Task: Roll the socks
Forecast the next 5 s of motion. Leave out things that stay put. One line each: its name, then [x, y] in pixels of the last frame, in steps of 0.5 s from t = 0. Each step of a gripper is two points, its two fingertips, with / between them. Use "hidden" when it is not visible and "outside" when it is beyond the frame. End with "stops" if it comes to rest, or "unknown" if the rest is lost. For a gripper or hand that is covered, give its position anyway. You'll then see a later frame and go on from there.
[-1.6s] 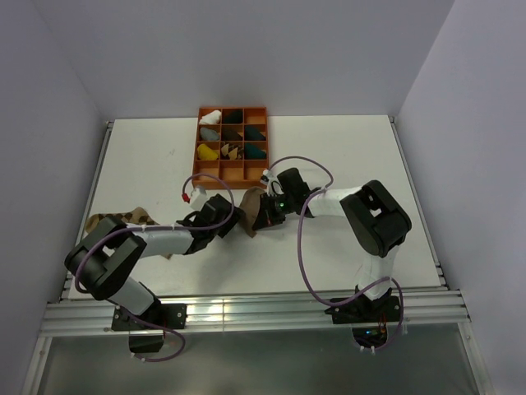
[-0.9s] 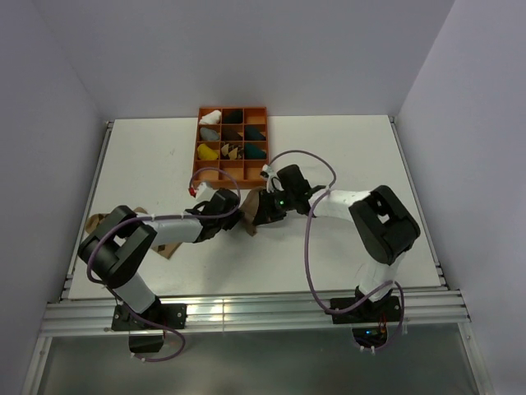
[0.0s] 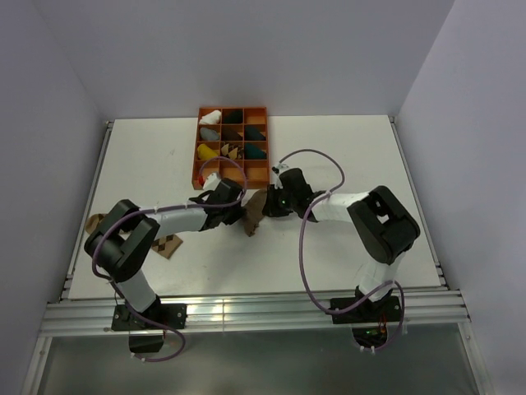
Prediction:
robot's left gripper: [241, 214]/[244, 213] [243, 213]/[246, 212] [243, 213]/[247, 212] [233, 219]/[251, 211] [229, 218]/[243, 208] [229, 214]/[240, 204] [232, 207]/[242, 197] [239, 203]/[246, 197] [243, 202]/[244, 201] [240, 210]/[242, 209] [240, 212]/[242, 211]
robot's right gripper: [263, 212]/[267, 211] [254, 215]/[263, 211] [253, 222]/[255, 221] [256, 216]/[256, 216] [255, 212]/[255, 212] [254, 209]/[254, 209] [255, 209]/[255, 209] [255, 209]/[255, 209] [261, 216]/[266, 215] [246, 225]/[257, 217] [240, 232]/[253, 221]

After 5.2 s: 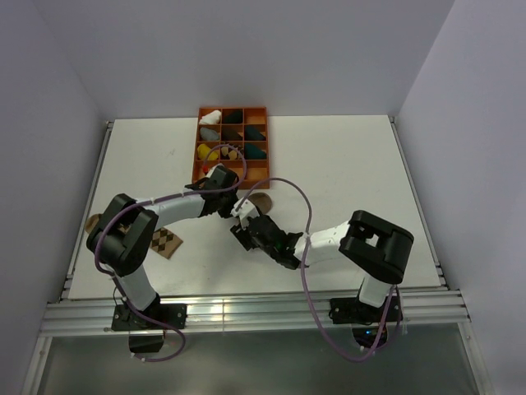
robot's left gripper: [241, 212]/[243, 211] [242, 212]/[244, 211] [240, 213]/[246, 209] [227, 216]/[245, 204] [225, 218]/[239, 206] [232, 212]/[244, 200] [232, 207]/[244, 195] [239, 205]/[251, 196] [247, 206]/[260, 200] [241, 209]/[259, 201] [231, 220]/[247, 208]
robot's right gripper: [239, 232]/[251, 221] [237, 229]/[248, 219] [244, 221]/[248, 218] [249, 217]/[253, 215] [250, 213]/[252, 212] [250, 213]/[252, 213] [250, 216]/[252, 216] [251, 220]/[253, 219] [252, 221]/[254, 221] [259, 219]/[261, 220] [259, 219]/[261, 220]

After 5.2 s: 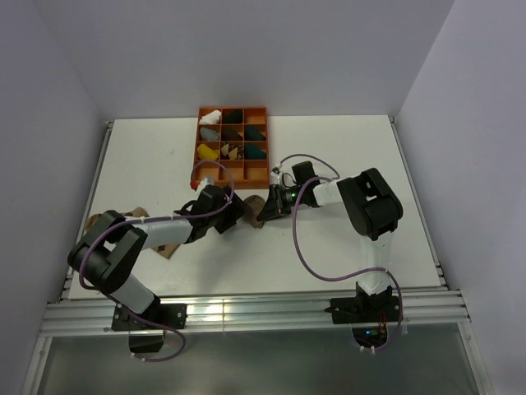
robot's left gripper: [235, 221]/[250, 208] [238, 219]/[249, 206] [242, 215]/[246, 211] [244, 215]/[248, 211] [244, 215]/[249, 211] [244, 215]/[248, 211] [242, 214]/[247, 212] stops
robot's right gripper: [258, 220]/[260, 220] [256, 219]/[258, 219] [256, 219]/[258, 219] [263, 203]/[269, 202] [263, 204]/[270, 204] [264, 205]/[264, 205] [269, 210]/[269, 210] [253, 205]/[265, 200] [244, 228]/[256, 218] [244, 225]/[257, 215] [250, 215]/[250, 215]

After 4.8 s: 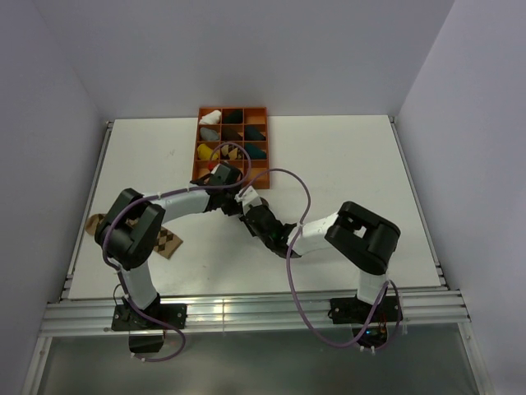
plain brown sock: [256, 211] [247, 211] [243, 220] [241, 227] [241, 228] [240, 227] [242, 228] [243, 228] [245, 227] [248, 222] [251, 221]
robot's left gripper: [243, 212]/[248, 209] [223, 216]/[241, 205] [225, 210]/[237, 204] [243, 216]/[248, 214] [227, 212]/[244, 204] [214, 226]/[229, 210] [224, 234]/[239, 220] [231, 228]/[243, 214] [234, 225]/[246, 212] [240, 219]/[246, 213] [243, 216]/[249, 212]
robot's right gripper: [249, 217]/[252, 215] [246, 216]/[247, 216] [245, 225]/[246, 224] [245, 233]/[246, 231] [245, 230]/[246, 230] [243, 230]/[245, 231] [243, 230]/[244, 231] [244, 228]/[245, 230] [244, 226]/[245, 227] [245, 221]/[248, 226] [268, 217]/[278, 221]

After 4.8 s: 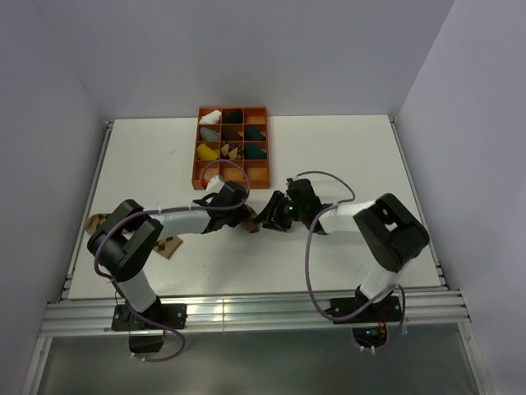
robot's right gripper: [255, 220]/[263, 225] [278, 217]/[287, 219] [260, 209]/[267, 211] [254, 213]/[259, 214] [252, 216]/[252, 216] [246, 221]/[250, 223] [247, 220]/[255, 220] [244, 223]/[255, 221] [241, 227]/[251, 223] [242, 226]/[246, 224] [242, 224]/[245, 223]

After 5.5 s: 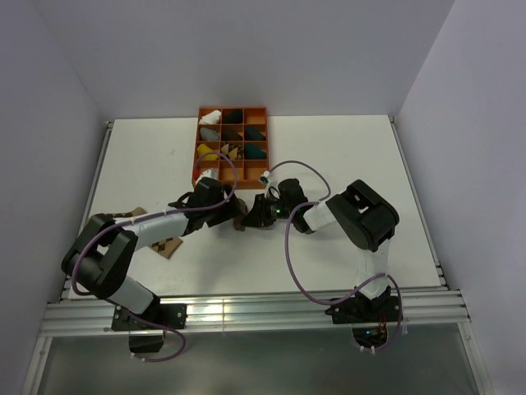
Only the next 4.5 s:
plain brown sock: [240, 215] [240, 215] [240, 215] [242, 213] [243, 212] [244, 214] [244, 214] [244, 214] [242, 211] [231, 184]
robot's left gripper: [225, 217]/[243, 210] [228, 210]/[242, 203] [234, 210]/[246, 204] [236, 210]/[247, 204] [239, 207]/[250, 202] [238, 208]/[250, 202] [240, 212]/[250, 206] [245, 212]/[251, 208] [243, 211]/[248, 208] [229, 182]/[236, 180]
robot's right gripper: [243, 222]/[245, 222] [243, 222]/[245, 222] [243, 222]/[245, 222] [245, 220]/[247, 219] [246, 220]/[248, 219] [247, 221]/[249, 221] [247, 220]/[248, 220] [247, 220]/[248, 220] [247, 220]/[250, 219] [259, 211]/[270, 207]

